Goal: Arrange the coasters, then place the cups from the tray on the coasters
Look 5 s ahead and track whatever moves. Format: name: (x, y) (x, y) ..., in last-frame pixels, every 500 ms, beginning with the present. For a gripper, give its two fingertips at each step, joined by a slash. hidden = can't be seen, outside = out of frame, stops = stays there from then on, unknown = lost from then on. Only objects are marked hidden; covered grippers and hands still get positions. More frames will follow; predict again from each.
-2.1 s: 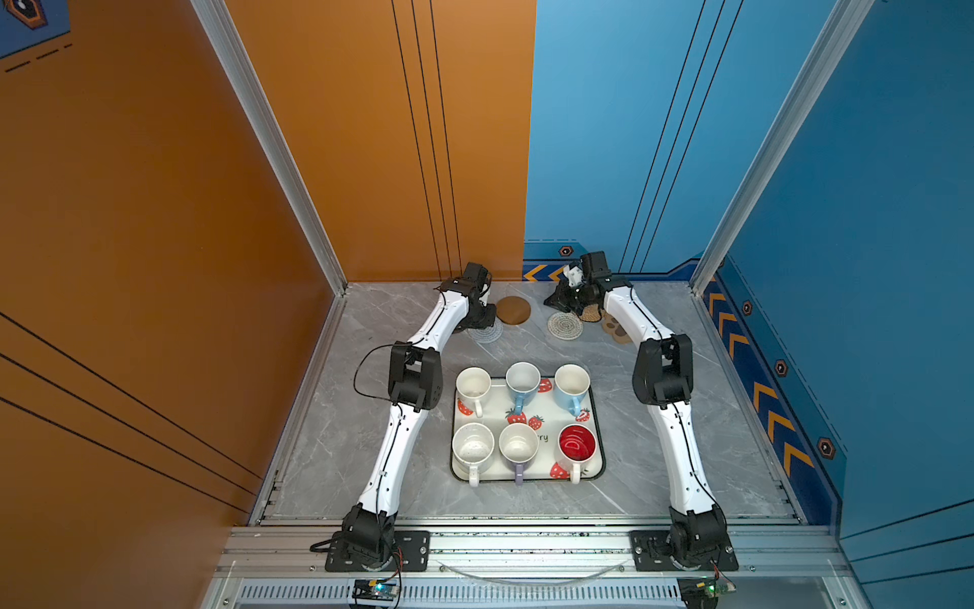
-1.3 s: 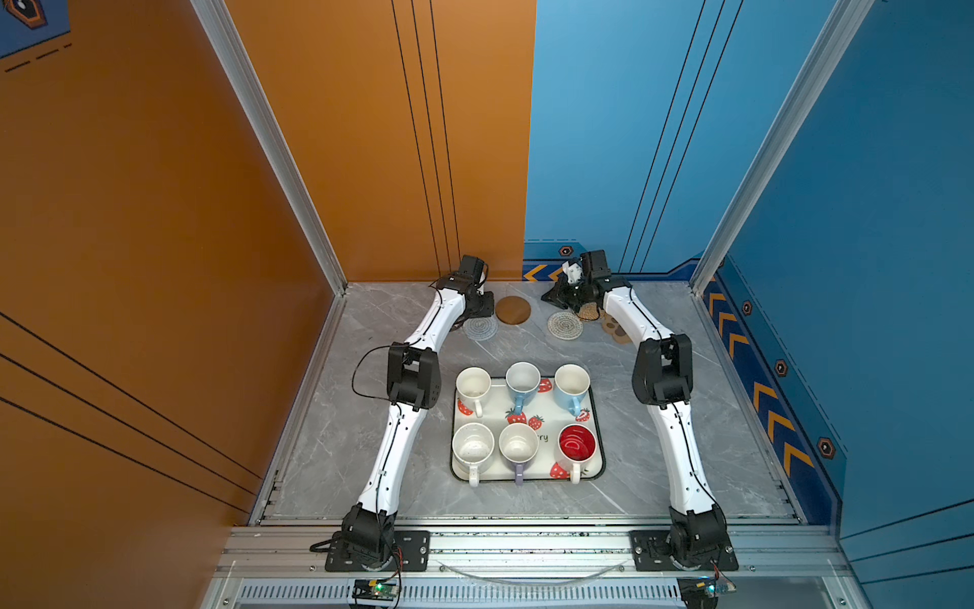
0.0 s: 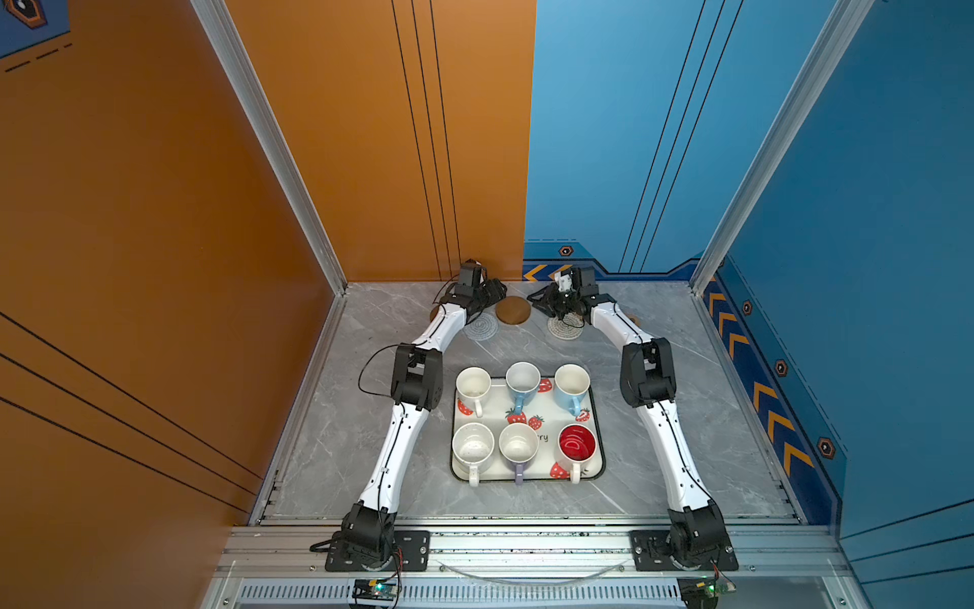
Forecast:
left gripper: (504, 292)/(507, 295) (508, 296)/(511, 299) (512, 299)/(515, 302) (514, 303)/(517, 306) (514, 308)/(517, 311) (510, 311)/(514, 314) (510, 315)/(515, 317) stops
right gripper: (527, 301)/(528, 297) (527, 303)/(529, 298) (532, 308)/(533, 303) (534, 310)/(534, 306) (533, 316)/(533, 311) (528, 320)/(528, 315) (542, 323)/(543, 319) (556, 326)/(559, 322) (571, 329)/(574, 326) (566, 332)/(569, 329) (553, 331)/(556, 328)

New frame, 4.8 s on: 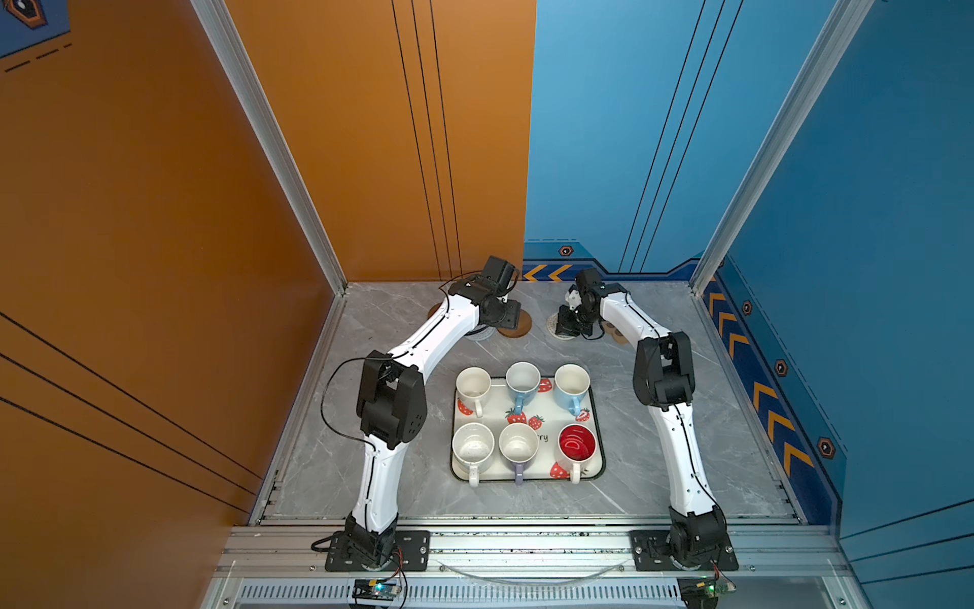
right gripper: (557, 332)/(560, 329) (548, 329)/(551, 326) (540, 324)/(543, 321) (537, 320)/(540, 317) (540, 317)/(542, 314) (540, 314)/(542, 311) (542, 319)/(544, 316) (543, 324)/(546, 321) (545, 329)/(548, 326) (547, 323)/(549, 320) (548, 311)/(549, 308)

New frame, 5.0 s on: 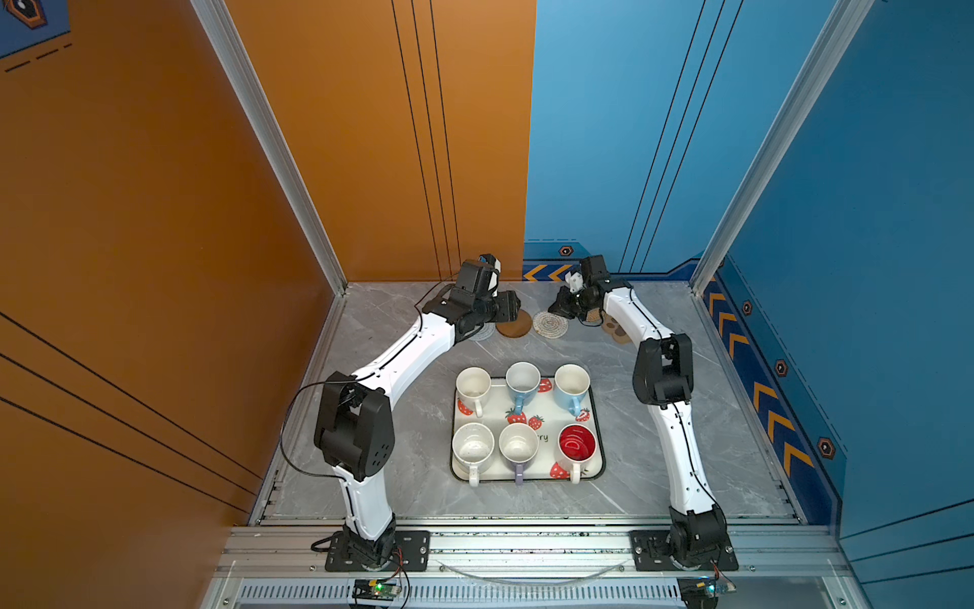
left gripper: (514, 308)/(519, 309) (512, 298)/(515, 301) (510, 294)/(513, 297) (509, 295)/(512, 298) (507, 297)/(510, 300) (506, 298)/(509, 301) (505, 298)/(508, 301) (505, 298)/(508, 301) (498, 298)/(503, 301) (490, 296)/(495, 299) (485, 306)/(489, 309)
right gripper: (548, 311)/(549, 308) (576, 294)/(577, 291) (584, 302)/(585, 299) (585, 306)/(587, 303) (583, 311)/(586, 308) (583, 317)/(586, 314) (583, 318)/(586, 315) (580, 318)/(583, 315) (580, 297)/(583, 292) (573, 309)/(578, 302) (570, 329)/(577, 322)

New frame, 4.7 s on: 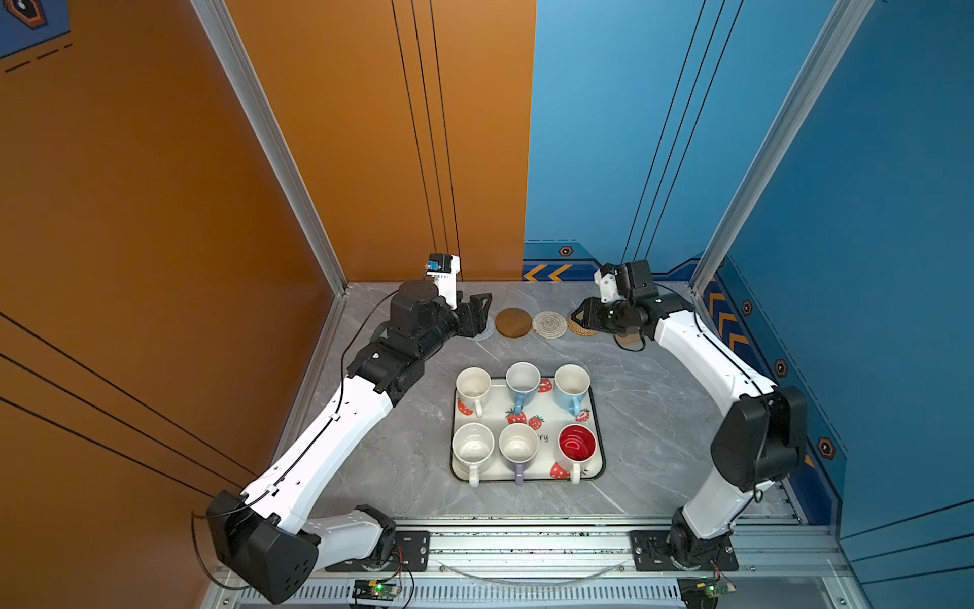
light blue mug: (572, 387) (572, 387) (572, 387) (572, 387) (572, 387) (572, 387) (572, 387) (572, 386) (571, 384) (582, 352) (600, 311)
left gripper: (487, 295)/(492, 298) (484, 312)/(488, 314) (481, 328)/(485, 329) (481, 336)/(485, 336) (477, 337)/(482, 337) (471, 336)/(475, 336) (469, 336)/(474, 336) (467, 337)/(472, 337) (464, 338)/(469, 338) (455, 338)/(460, 338) (446, 338)/(450, 338)
right gripper: (569, 318)/(575, 311) (570, 335)/(577, 327) (572, 351)/(579, 344) (573, 371)/(584, 365) (571, 391)/(586, 386) (568, 401)/(583, 397) (569, 404)/(579, 402) (569, 404)/(576, 403) (569, 403)/(575, 402) (582, 372)/(588, 371) (600, 327)/(606, 326)

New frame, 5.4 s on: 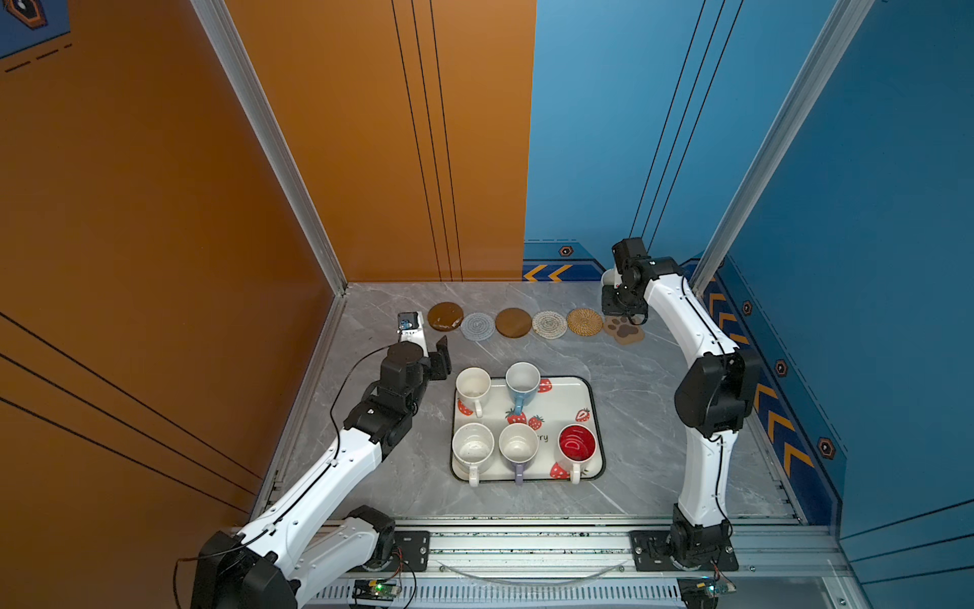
light blue mug: (618, 291) (632, 297) (635, 300) (633, 301) (632, 304) stops
right gripper: (613, 306)/(619, 304) (626, 312)/(632, 312) (629, 315)/(635, 315) (627, 317)/(633, 317) (626, 320)/(632, 320) (624, 322)/(630, 322) (622, 325)/(631, 325) (617, 328)/(633, 330) (621, 311)/(637, 306) (581, 307)/(591, 296) (557, 325)/(565, 312)

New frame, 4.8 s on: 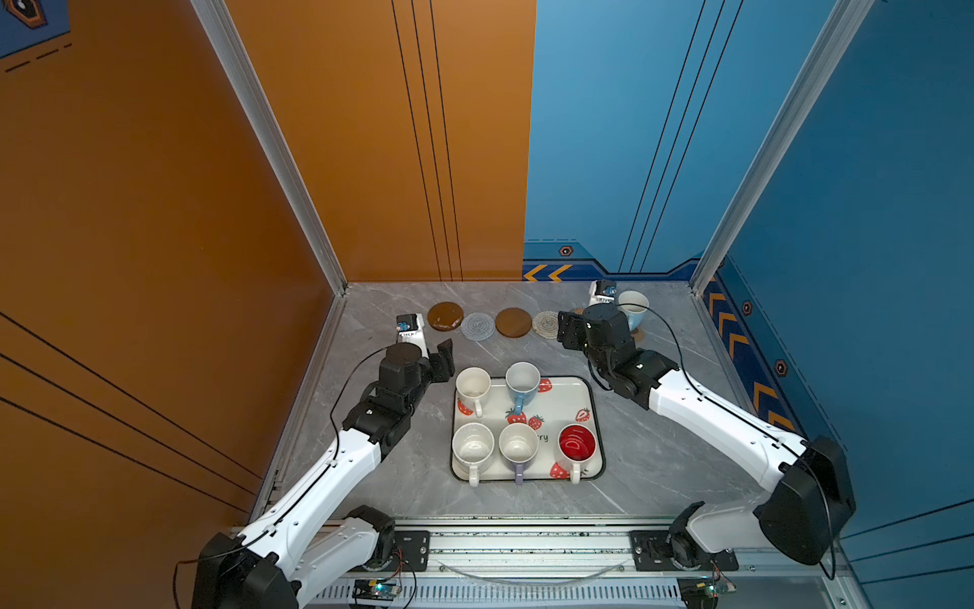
left gripper: (447, 341)/(452, 341) (455, 346)/(463, 347) (478, 359)/(495, 362) (478, 379)/(497, 385) (476, 393)/(496, 399) (475, 400)/(494, 407) (473, 400)/(493, 406) (470, 400)/(490, 405) (469, 404)/(489, 409) (470, 411)/(489, 416) (475, 411)/(485, 414)

